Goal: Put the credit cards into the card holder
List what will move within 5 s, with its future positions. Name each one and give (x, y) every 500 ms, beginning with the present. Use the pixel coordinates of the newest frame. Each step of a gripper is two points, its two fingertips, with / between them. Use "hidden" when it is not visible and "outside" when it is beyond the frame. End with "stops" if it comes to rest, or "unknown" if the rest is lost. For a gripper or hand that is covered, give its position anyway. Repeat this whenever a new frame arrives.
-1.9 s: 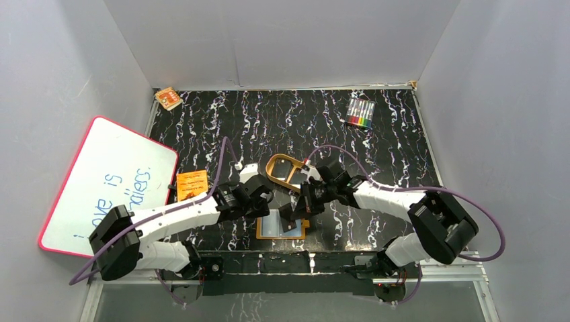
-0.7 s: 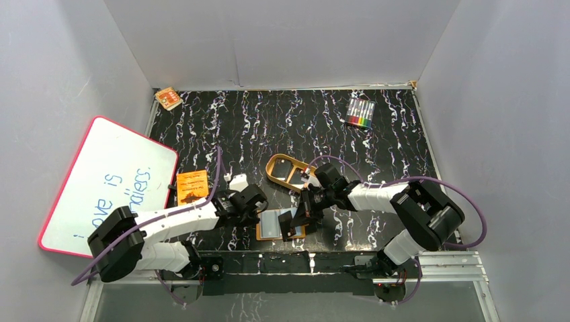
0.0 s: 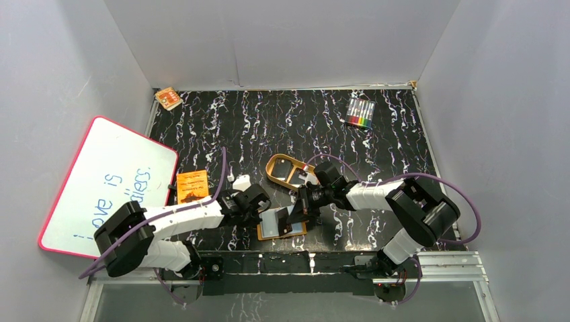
black credit card: (284, 221) (286, 222) (287, 222) (285, 220) (284, 221) (282, 222) (278, 222) (277, 222) (276, 222) stops
robot's right gripper: (287, 221)/(287, 221) (289, 222)/(289, 222) (292, 223)/(292, 223) (289, 220)/(289, 220) (286, 222)/(286, 222) (283, 224)/(283, 224) (282, 222)/(282, 222) (279, 221)/(284, 224) (275, 220)/(282, 223) (270, 219)/(282, 222) (278, 214)/(294, 213)

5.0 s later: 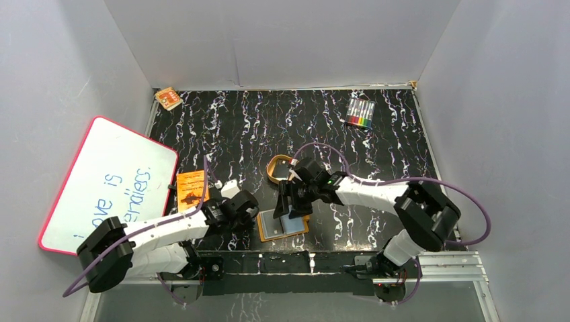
orange card holder: (282, 223) (283, 222) (283, 222) (285, 222) (286, 221) (288, 221) (288, 219) (288, 218) (288, 217) (277, 218) (270, 220)
robot's left gripper: (248, 224)/(252, 222) (247, 221)/(263, 217) (255, 220)/(272, 216) (257, 218)/(270, 216) (257, 219)/(269, 216) (259, 217)/(270, 214) (263, 214)/(273, 212) (265, 213)/(275, 211) (255, 217)/(269, 214) (249, 221)/(260, 218) (255, 219)/(264, 216)
robot's right gripper: (274, 216)/(289, 217) (301, 212)/(315, 210) (304, 218)/(317, 217) (306, 216)/(318, 215) (304, 218)/(314, 218) (318, 216)/(319, 216) (316, 215)/(329, 215) (313, 217)/(321, 218) (316, 216)/(316, 216) (301, 207)/(301, 207) (282, 211)/(282, 211)

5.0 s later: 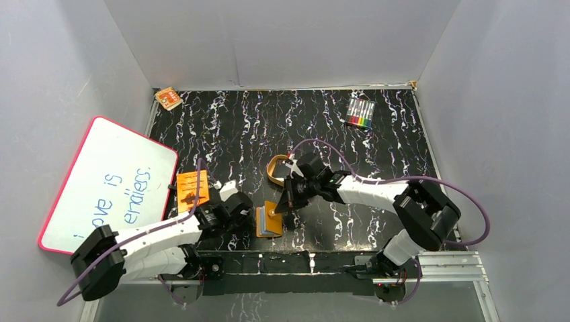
robot's left gripper: (246, 225)/(254, 222) (235, 224)/(242, 221) (238, 214)/(249, 208) (236, 212)/(252, 204) (248, 211)/(270, 207) (249, 219)/(260, 216) (254, 218)/(257, 216) (253, 219)/(256, 217) (253, 220)/(256, 218) (253, 220)/(255, 219) (241, 224)/(249, 219)
robot's right gripper: (276, 210)/(276, 210) (261, 215)/(267, 215) (252, 220)/(265, 218) (265, 214)/(277, 211) (285, 218)/(298, 217) (286, 222)/(298, 221) (279, 225)/(291, 225) (275, 227)/(288, 229) (268, 224)/(279, 229) (266, 224)/(271, 227) (271, 224)/(271, 224)

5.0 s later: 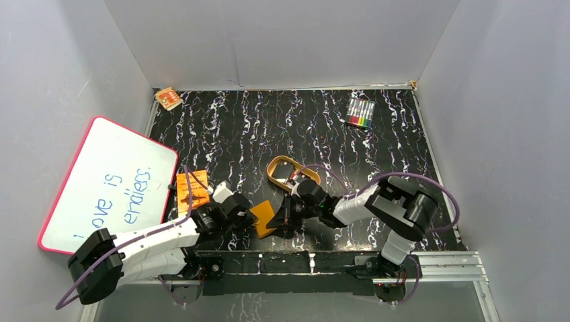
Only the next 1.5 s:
orange card holder: (264, 219) (269, 182) (304, 117) (314, 103)
robot's left gripper: (251, 221)/(255, 218) (229, 197)/(247, 186) (250, 135)/(271, 124) (282, 109)/(305, 101)
robot's right gripper: (269, 226)/(269, 226) (278, 192)/(279, 191) (322, 124)/(323, 123) (326, 109)/(327, 109)

